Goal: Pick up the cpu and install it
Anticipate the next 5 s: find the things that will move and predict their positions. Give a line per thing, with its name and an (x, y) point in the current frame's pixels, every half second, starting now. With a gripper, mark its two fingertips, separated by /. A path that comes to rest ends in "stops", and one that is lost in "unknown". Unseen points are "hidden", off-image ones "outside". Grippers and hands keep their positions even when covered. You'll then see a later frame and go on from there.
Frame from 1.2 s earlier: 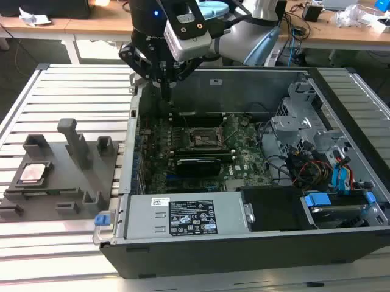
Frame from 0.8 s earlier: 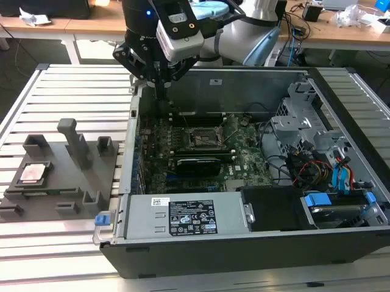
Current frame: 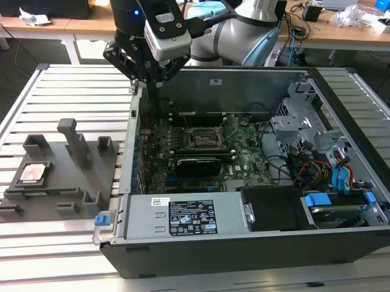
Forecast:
gripper: (155, 111)/(154, 111) (148, 111)/(147, 111) (143, 111)/(142, 111) (139, 112)/(139, 112) (136, 112)/(135, 112) (132, 112)/(132, 112) (129, 112)/(129, 112) (126, 112)/(125, 112) (122, 112)/(122, 112) (119, 112)/(118, 112) (114, 112)/(114, 112)

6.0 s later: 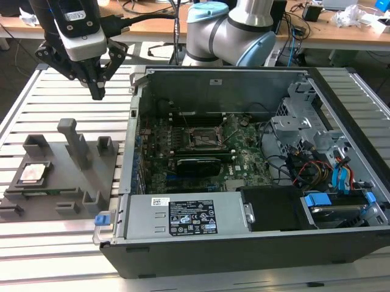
gripper: (103, 112)/(103, 112) (95, 112)/(95, 112) (87, 113)/(86, 113) (80, 113)/(80, 113) (71, 113)/(71, 113) (66, 113)/(66, 113) (61, 113)/(61, 113) (52, 113)/(52, 113) (47, 113)/(47, 113) (41, 114)/(40, 114) (35, 114)/(35, 114)

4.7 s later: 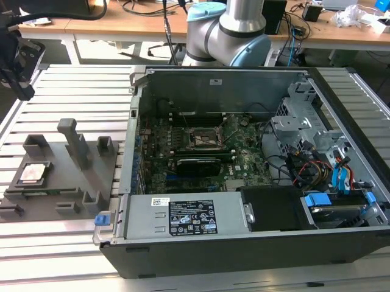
gripper: (38, 114)/(38, 114) (34, 114)/(33, 114) (28, 114)/(27, 114) (23, 114)/(23, 114) (19, 114)/(18, 114) (15, 114)/(15, 114) (12, 115)/(12, 115) (7, 115)/(7, 115) (2, 116)/(1, 116) outside outside

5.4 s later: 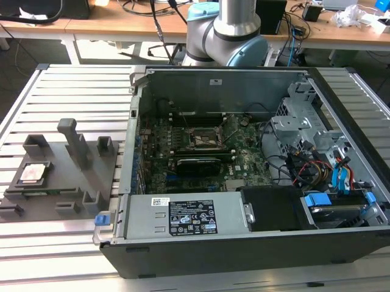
gripper: outside outside (4, 116)/outside (9, 115)/outside (8, 118)/outside (10, 120)/outside (12, 122)/outside (13, 123)/outside (13, 124)/outside stops

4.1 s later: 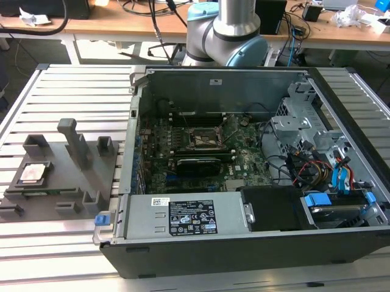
gripper: (14, 124)/outside (14, 125)/outside (15, 126)/outside (16, 127)/outside (16, 128)/outside (17, 129)/outside (18, 129)/outside (18, 130)/outside (19, 131)/outside stops

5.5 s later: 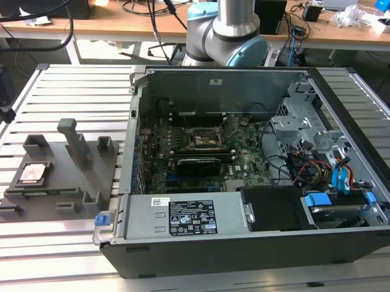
gripper: (21, 134)/outside (21, 135)/outside (22, 135)/outside (23, 136)/outside (23, 137)/outside (24, 138)/outside (24, 138)/outside (25, 139)/outside (26, 140)/outside stops

